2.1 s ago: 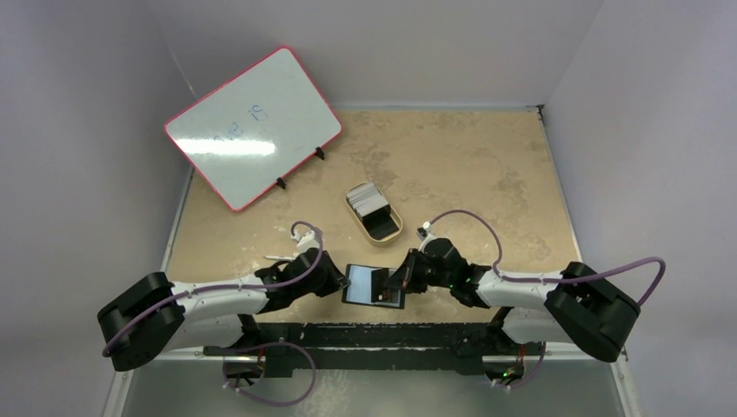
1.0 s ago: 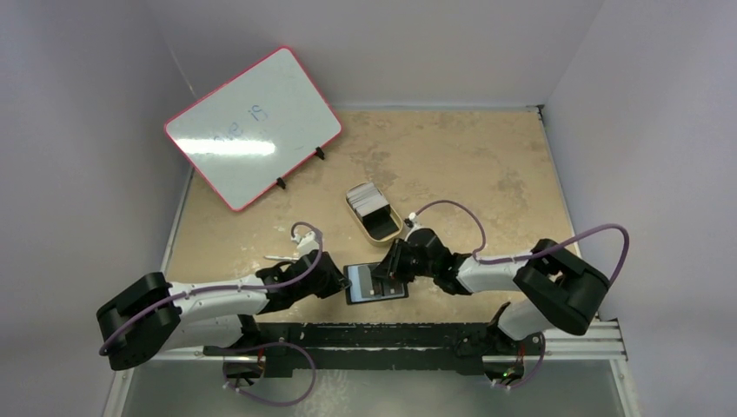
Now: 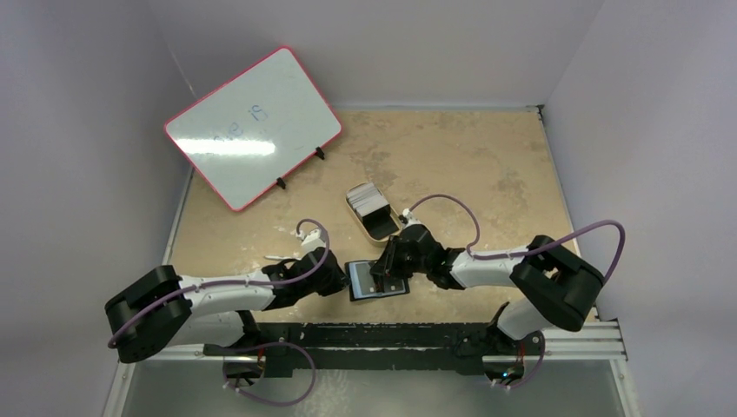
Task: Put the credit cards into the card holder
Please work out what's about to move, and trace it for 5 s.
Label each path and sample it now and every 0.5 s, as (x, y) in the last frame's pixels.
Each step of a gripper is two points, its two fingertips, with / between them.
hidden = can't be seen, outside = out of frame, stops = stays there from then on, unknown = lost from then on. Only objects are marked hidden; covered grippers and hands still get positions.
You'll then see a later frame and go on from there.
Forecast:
robot's left gripper: (350, 281)/(351, 281) (350, 280)/(350, 280) (350, 280)/(350, 280) (344, 271)/(346, 271) (350, 273)/(357, 271) (356, 270)/(363, 267) stops

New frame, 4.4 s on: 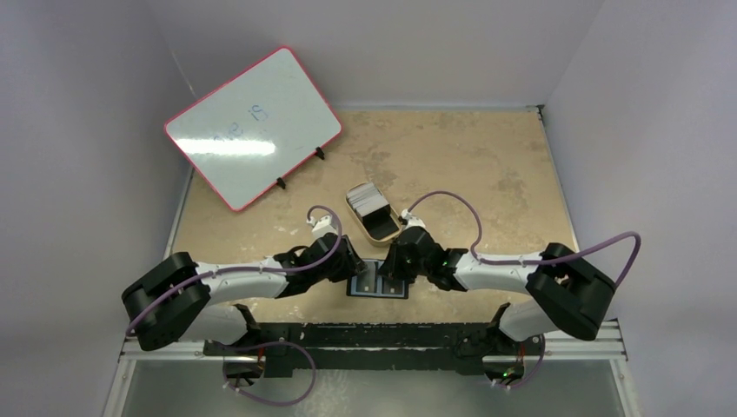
black credit card: (365, 278) (367, 278) (370, 279) (375, 273) (381, 273) hidden hidden hidden hidden hidden hidden
robot's left gripper: (356, 268)/(365, 265) (358, 269)/(367, 266) (361, 271)/(369, 268) (375, 265)/(382, 261) (377, 264)/(384, 261) (379, 263)/(387, 260) (372, 263)/(380, 261) (355, 264)/(358, 263) (334, 248)/(343, 244) (326, 259)/(335, 256) (325, 258)/(334, 255)
robot's right gripper: (379, 271)/(380, 271) (377, 272)/(378, 272) (377, 272)/(378, 272) (381, 268)/(383, 268) (385, 262)/(388, 262) (389, 263)/(396, 263) (390, 268)/(398, 269) (387, 231)/(401, 230) (381, 205)/(392, 193) (375, 209)/(377, 192) (376, 213)/(374, 197)

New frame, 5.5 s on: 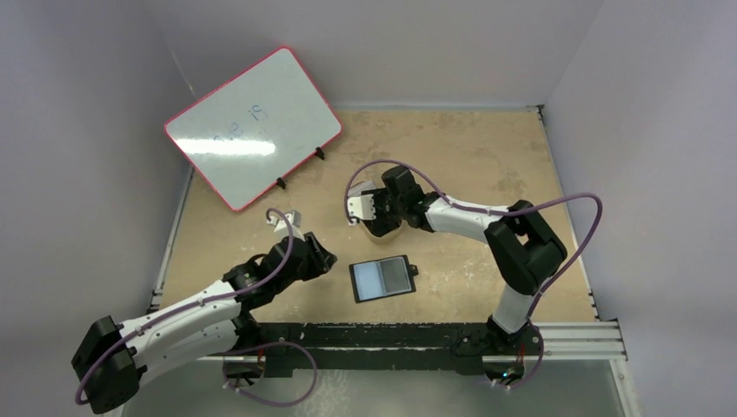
black credit card: hidden hidden hidden hidden (351, 240) (351, 245) (354, 256) (358, 267) (367, 275) (371, 278) (371, 279)
robot's left gripper: (325, 260)/(334, 257) (325, 262)/(335, 259) (326, 264)/(335, 261) (328, 264)/(338, 262) (333, 246)/(343, 243) (341, 239)/(350, 238) (346, 241)/(346, 241) (354, 260)/(355, 259) (365, 265)/(365, 265) (370, 268)/(371, 267) (369, 270)/(369, 270)
robot's right gripper: (377, 209)/(375, 197) (378, 205)/(377, 196) (379, 197)/(379, 197) (378, 191)/(378, 191) (355, 222)/(355, 222) (359, 250)/(359, 250) (358, 248)/(359, 246) (372, 239)/(383, 236) (389, 253)/(403, 252) (392, 256)/(404, 255) (390, 263)/(401, 263)

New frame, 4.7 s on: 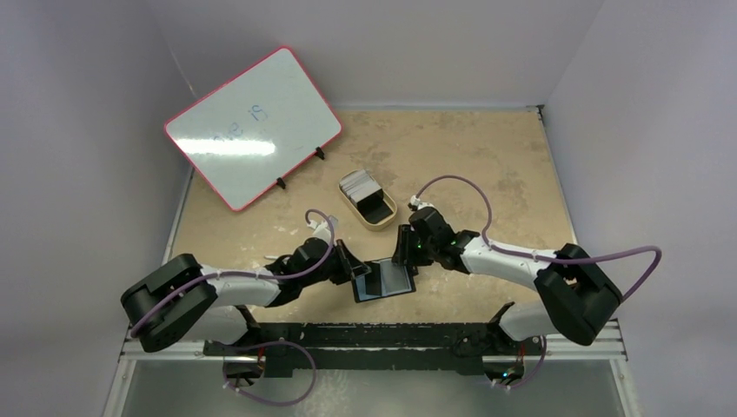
black card holder with clear sleeves: (382, 279) (377, 282) (374, 284) (372, 286) stops
robot's right gripper: (393, 259)/(405, 259) (388, 266)/(398, 266) (387, 267)/(395, 267) (387, 269)/(394, 270) stops

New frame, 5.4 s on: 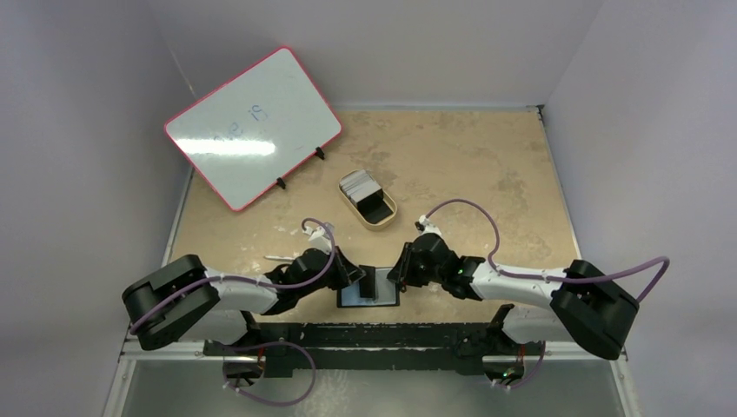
robot's left gripper: (364, 272)/(365, 272) (364, 274)/(365, 274) (364, 276)/(364, 276) (368, 274)/(368, 273) (367, 275)/(367, 275) (367, 275)/(367, 275) (366, 275)/(367, 275) (371, 275)/(372, 275) (363, 274)/(369, 274) (358, 276)/(367, 275) (371, 282)/(378, 281)

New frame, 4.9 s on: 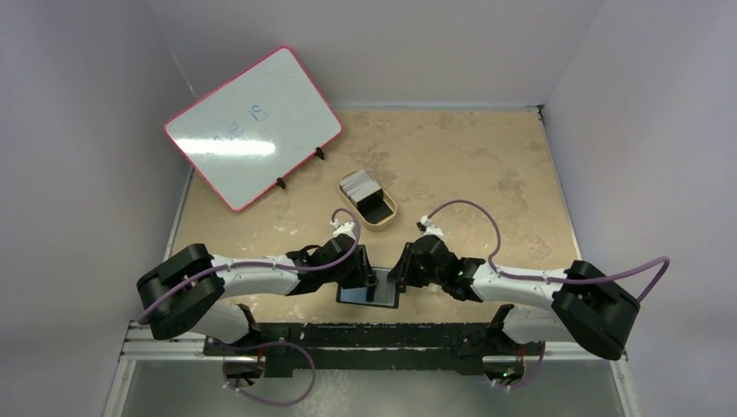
black credit card: (377, 286) (387, 287) (388, 287) stops
robot's left gripper: (370, 281)/(377, 280) (378, 283)/(384, 282) (354, 272)/(364, 270) (337, 282)/(345, 280) (346, 273)/(352, 272) (322, 242)/(331, 240) (304, 243)/(314, 241) (304, 244)/(313, 241) (305, 244)/(314, 242) (305, 245)/(315, 243) (309, 249)/(318, 247)
robot's right gripper: (389, 275)/(394, 276) (391, 271)/(396, 272) (387, 232)/(401, 230) (380, 210)/(390, 196) (376, 195)/(379, 178) (373, 198)/(372, 182) (372, 200)/(370, 184) (369, 197)/(367, 185) (368, 193)/(367, 185) (370, 191)/(370, 190) (373, 186)/(373, 186)

